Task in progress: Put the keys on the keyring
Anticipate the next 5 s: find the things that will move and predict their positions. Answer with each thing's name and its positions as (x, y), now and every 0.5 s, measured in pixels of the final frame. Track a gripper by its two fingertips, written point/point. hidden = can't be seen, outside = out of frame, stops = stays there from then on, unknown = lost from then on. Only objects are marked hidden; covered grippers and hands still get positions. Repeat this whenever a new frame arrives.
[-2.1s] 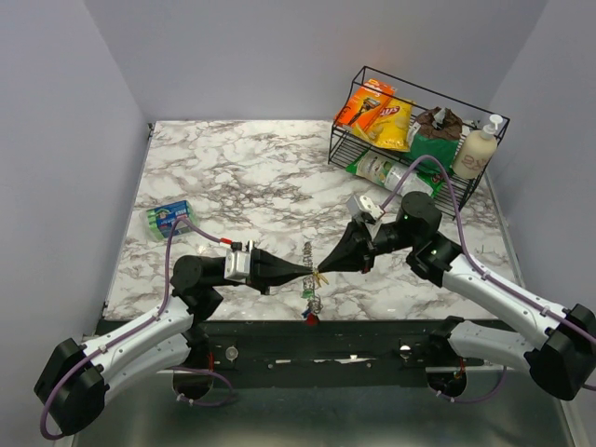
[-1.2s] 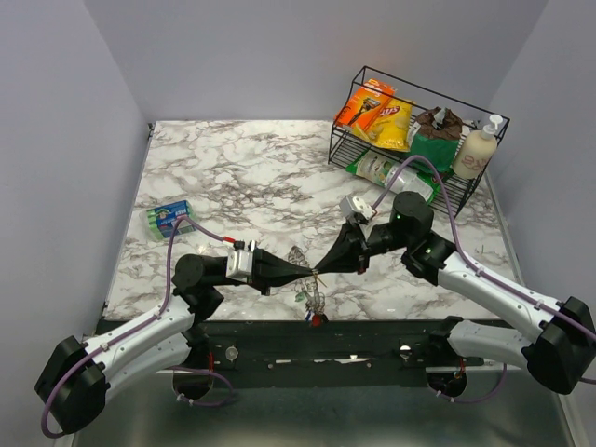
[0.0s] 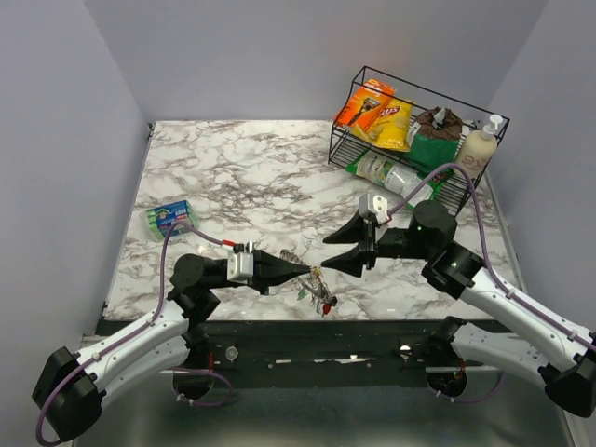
large metal keyring with tagged keys: (306, 277) (310, 278) (312, 278) (311, 281) (312, 278) (315, 271) (324, 272) (321, 268) (320, 273) (321, 275) (321, 265)
key with yellow tag: (317, 274) (318, 276) (318, 273) (317, 277) (317, 277) (321, 267) (328, 270) (327, 270) (328, 271) (331, 270) (329, 261)
robot's left gripper: (311, 269)/(311, 269) (312, 269)/(312, 269) (312, 269)/(312, 269) (312, 269)/(312, 269) (313, 261)/(313, 271) (312, 239)/(315, 263) (313, 253)/(315, 267) (321, 256)/(322, 265) (325, 262)/(325, 262) (325, 263)/(325, 263) (321, 251)/(321, 251)
robot's right gripper: (321, 263)/(323, 241) (325, 278)/(321, 254) (318, 276)/(314, 260) (313, 271)/(312, 266) (314, 269)/(314, 269) (316, 256)/(316, 256) (323, 260)/(323, 260) (323, 259)/(323, 259) (324, 261)/(324, 261) (322, 260)/(327, 241) (326, 248)/(337, 224)

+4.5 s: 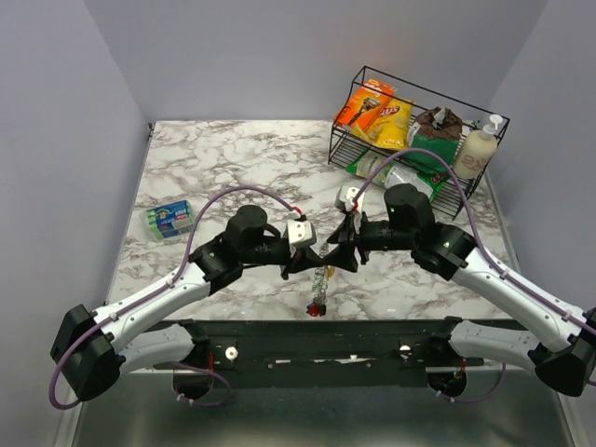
large metal keyring with tagged keys: (321, 275) (321, 265) (321, 256) (316, 258) (316, 262) (316, 271) (319, 277) (319, 272) (316, 277) stops
key with yellow tag: (331, 270) (329, 261) (327, 252) (325, 255) (326, 260) (325, 270) (325, 274) (323, 274) (322, 272) (321, 277) (324, 278)
robot's left gripper: (325, 263)/(325, 263) (321, 251)/(321, 251) (321, 246)/(321, 246) (320, 245)/(320, 245) (321, 254)/(321, 254) (321, 267)/(321, 267) (320, 268)/(320, 268) (320, 269)/(320, 269) (320, 269)/(320, 269) (320, 271)/(320, 271) (322, 273)/(322, 273)
robot's right gripper: (322, 260)/(327, 241) (326, 248)/(337, 224) (324, 244)/(332, 228) (330, 233)/(330, 233) (334, 248)/(341, 231) (329, 272)/(329, 254) (328, 274)/(327, 261) (327, 269)/(326, 266) (326, 269)/(326, 269) (323, 271)/(323, 271) (321, 273)/(321, 272)

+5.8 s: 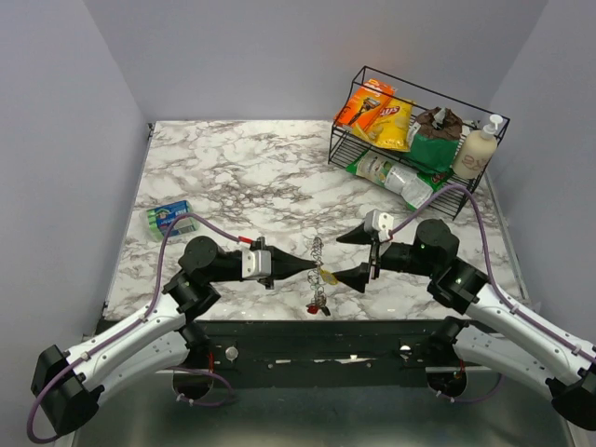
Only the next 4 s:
large metal keyring with tagged keys: (318, 272) (316, 268) (327, 236) (333, 221) (323, 233) (314, 242) (311, 247) stops
key with yellow tag: (327, 276) (325, 267) (335, 228) (337, 209) (328, 231) (316, 247) (310, 253) stops
robot's left gripper: (318, 265)/(318, 265) (318, 257)/(318, 257) (330, 227)/(330, 227) (330, 206)/(330, 206) (318, 231)/(318, 231) (308, 239)/(325, 257) (314, 220)/(337, 241) (294, 222)/(319, 233) (254, 215)/(283, 217)
robot's right gripper: (329, 273)/(336, 240) (334, 257)/(351, 226) (341, 246)/(363, 220) (339, 247)/(361, 221) (336, 250)/(357, 224) (334, 253)/(353, 228) (334, 251)/(354, 225) (331, 245)/(353, 225) (357, 217)/(385, 212)

